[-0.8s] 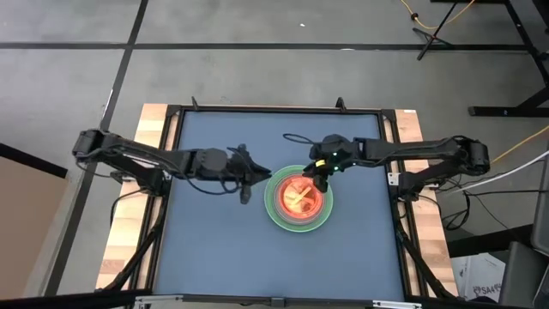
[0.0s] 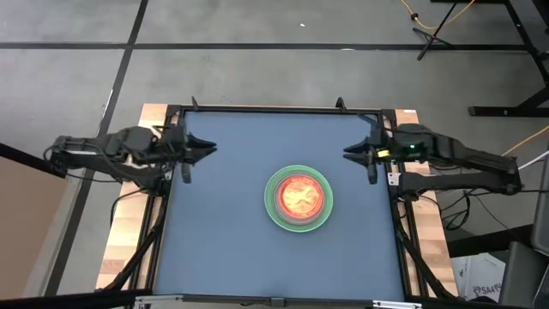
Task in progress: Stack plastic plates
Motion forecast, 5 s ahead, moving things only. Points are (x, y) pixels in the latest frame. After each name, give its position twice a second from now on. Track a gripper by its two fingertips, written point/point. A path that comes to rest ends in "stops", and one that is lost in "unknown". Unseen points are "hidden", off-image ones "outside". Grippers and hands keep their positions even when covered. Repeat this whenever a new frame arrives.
robot's left gripper: (218, 145)/(219, 149) (195, 142)/(195, 146) (197, 152)/(198, 155) (208, 159)/(208, 162) (216, 170)/(215, 173) stops
robot's right gripper: (342, 156)/(342, 152) (365, 156)/(365, 151) (367, 162)/(367, 157) (359, 168)/(359, 164) (352, 172)/(351, 168) (347, 178)/(346, 174) (343, 175)/(342, 171) stops

